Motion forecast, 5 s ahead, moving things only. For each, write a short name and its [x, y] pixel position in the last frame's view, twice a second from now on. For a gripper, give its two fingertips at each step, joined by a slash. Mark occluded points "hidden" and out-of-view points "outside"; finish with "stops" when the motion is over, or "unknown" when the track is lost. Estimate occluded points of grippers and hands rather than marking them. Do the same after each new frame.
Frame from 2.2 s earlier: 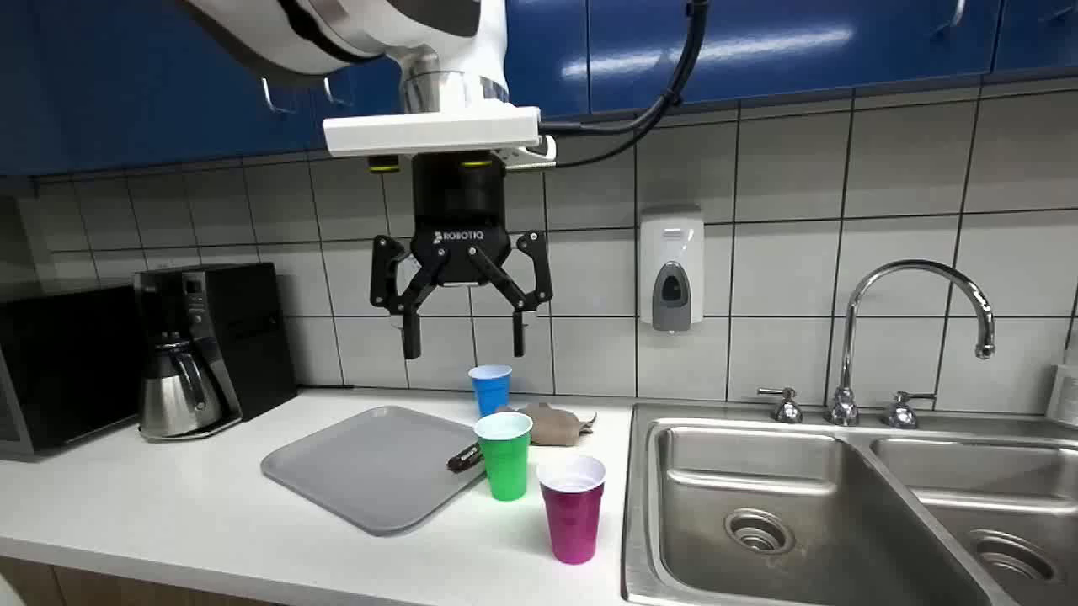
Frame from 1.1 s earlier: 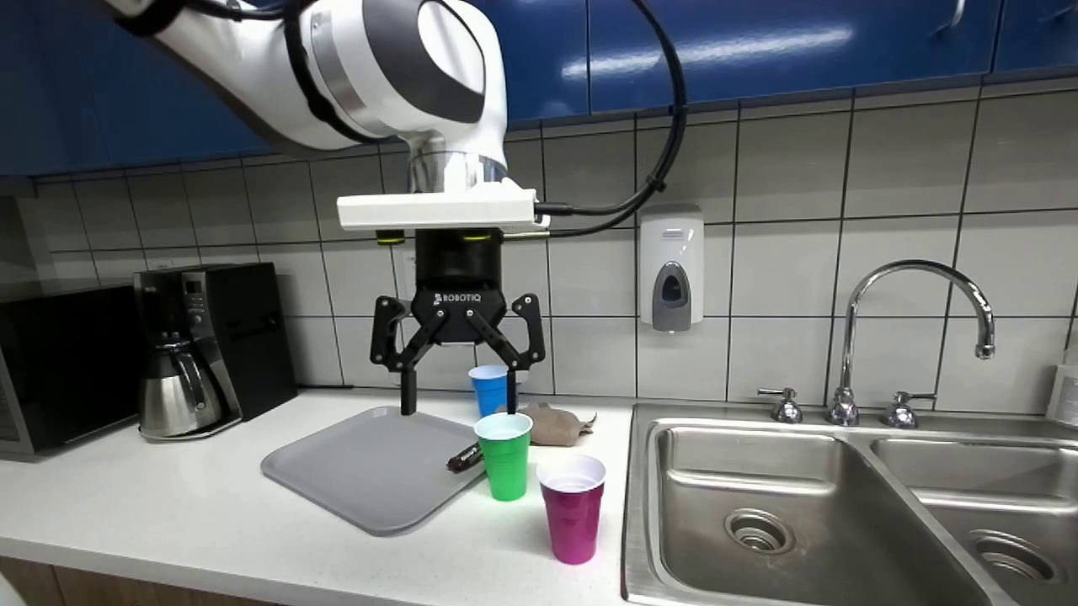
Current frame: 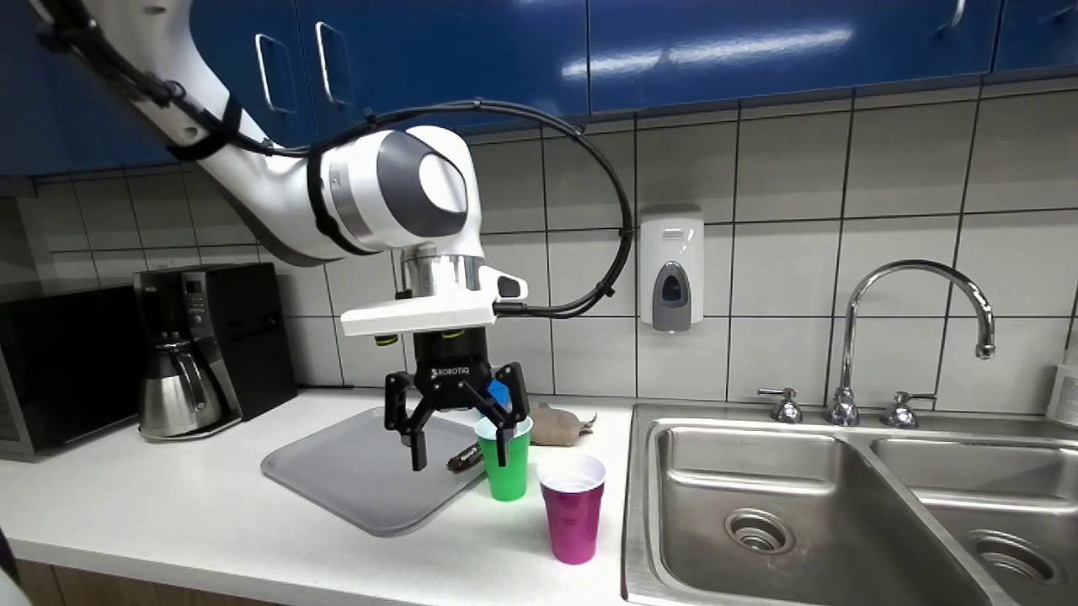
gripper: [503, 464]/[425, 470] [503, 459]/[431, 466] [504, 438]/[437, 447] [501, 427]/[440, 437] [496, 425]/[439, 434] [498, 429]/[443, 436] [502, 432]/[448, 440] [505, 433]/[453, 441] [497, 439]/[472, 443] [488, 441]/[486, 441] [491, 436]/[488, 436]

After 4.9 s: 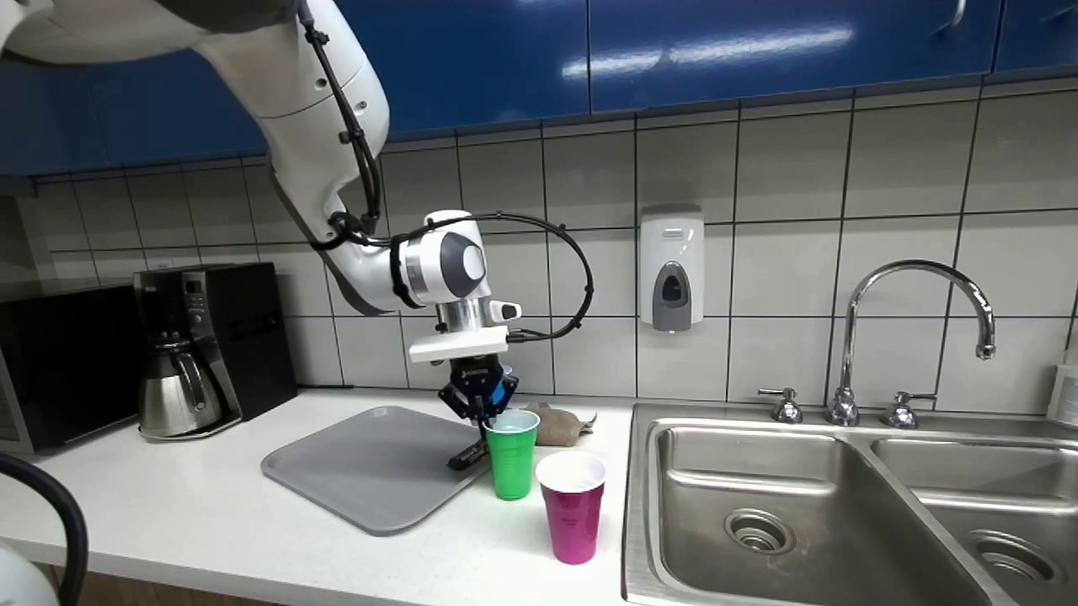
green plastic cup: [512, 454] [511, 433] [494, 412] [464, 404] [434, 405] [403, 409] [372, 412] [351, 422] [337, 436] stops
gripper: [490, 440]/[487, 440] [490, 418]/[488, 419] [472, 399]/[470, 399] [444, 390]/[441, 391] [410, 391]/[407, 392] [380, 394]/[378, 394] [352, 400]/[349, 400] [329, 409]/[326, 410] [315, 422]/[312, 423] stops

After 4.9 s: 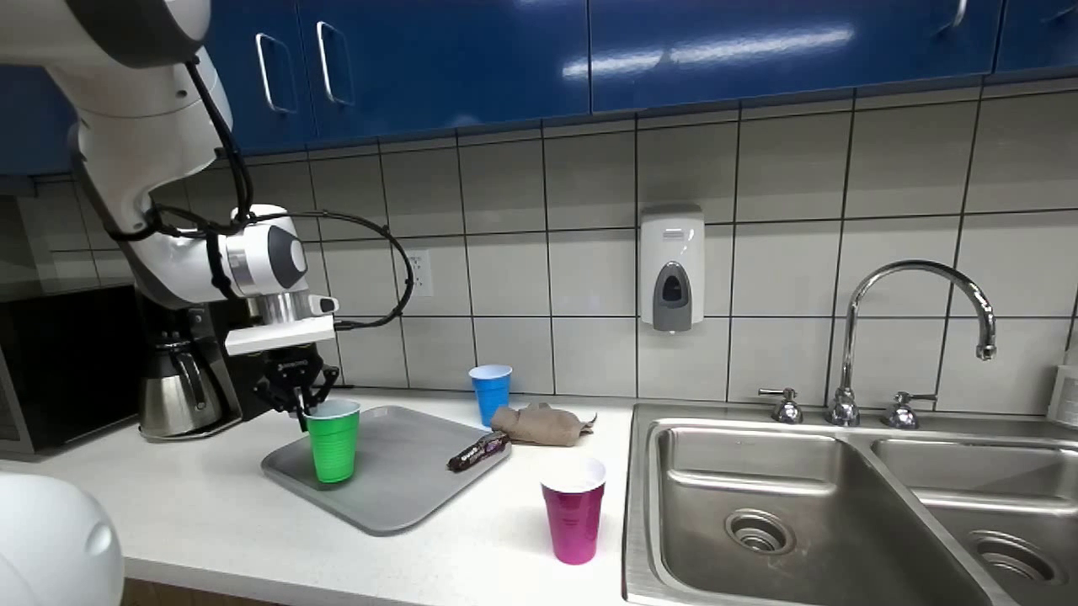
gripper: [311, 428]/[308, 429] [313, 427]/[311, 428] [317, 432]/[314, 433] [335, 429]/[301, 439] [349, 414]/[295, 429] [351, 400]/[296, 415] [359, 390]/[302, 402] [382, 390]/[325, 399] [404, 384]/[346, 394] [418, 378]/[357, 387] [441, 377]/[376, 383]

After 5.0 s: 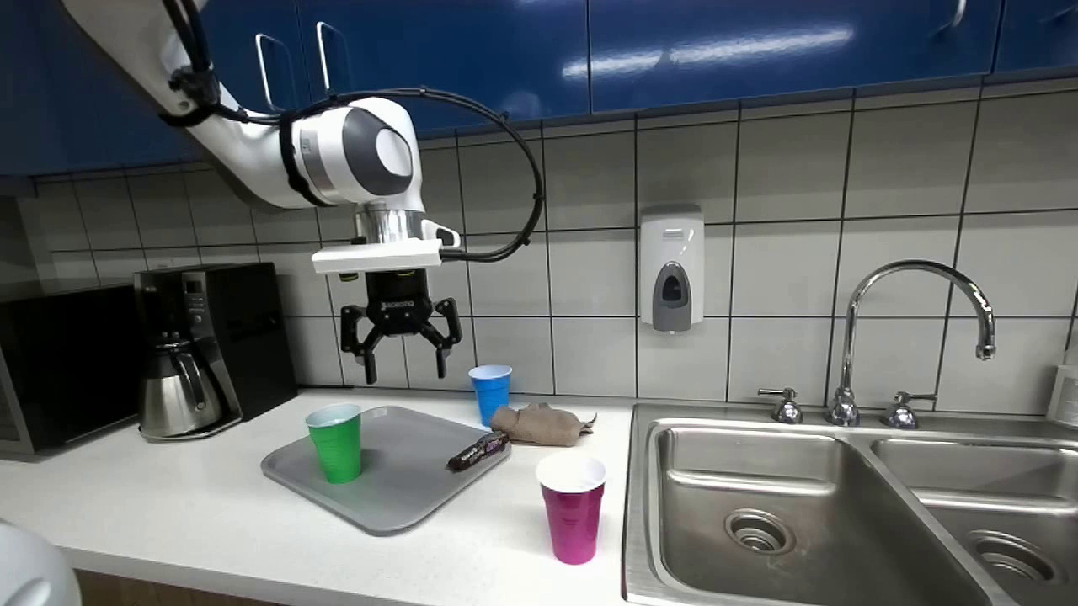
gripper: [441, 377]/[376, 383] [473, 385]/[406, 390] [503, 394]/[436, 399] [534, 411]/[467, 416] [554, 427]/[489, 431] [566, 440]/[502, 444] [565, 441]/[501, 444] [565, 441]/[501, 445] [568, 442]/[505, 446] [566, 458]/[502, 462] [571, 478]/[506, 482]

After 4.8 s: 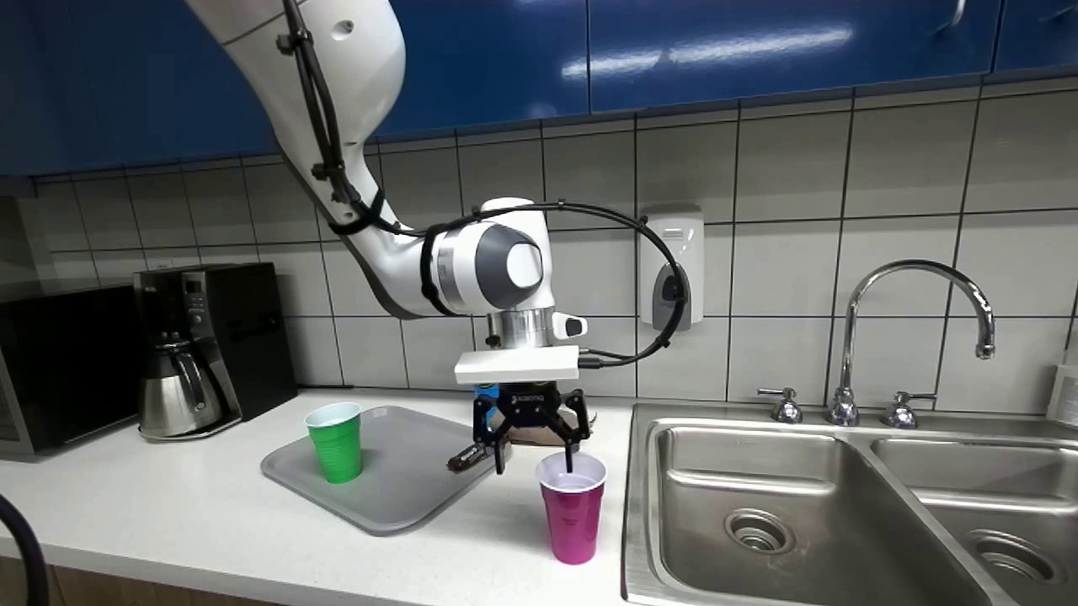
magenta plastic cup: [573, 508] [573, 508] [574, 507] [576, 503] [573, 481] [540, 452] [509, 433] [480, 432] [450, 438] [427, 448] [416, 448]
gripper: [568, 470]/[504, 474] [568, 488]/[516, 491] [553, 494]/[538, 495] [551, 492]/[549, 492] [548, 472]/[546, 472] [520, 441]/[518, 441] [488, 427]/[486, 427] [457, 428]/[455, 429] [429, 435]/[427, 436] [405, 447]/[402, 448] [392, 448]/[390, 449]

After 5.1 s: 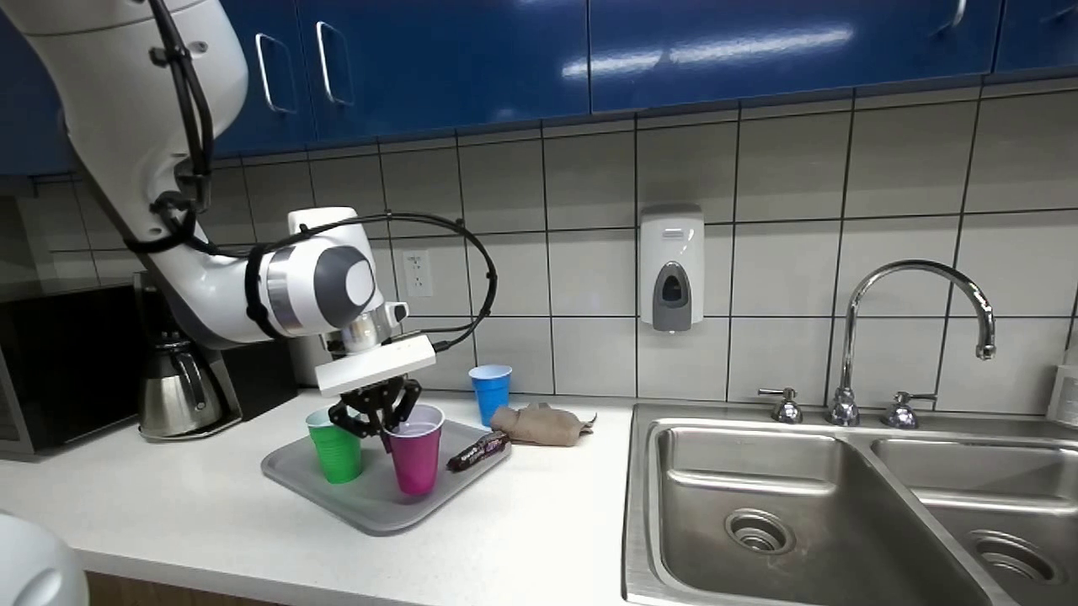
gripper: [391, 448]/[390, 449] [386, 449]/[385, 450] [388, 453]/[386, 454] [385, 456]/[383, 457] [384, 459]/[382, 460] [393, 456]/[373, 466] [408, 445]/[356, 469] [412, 432]/[357, 457] [416, 406]/[363, 427] [429, 374]/[378, 392] [450, 378]/[403, 394]

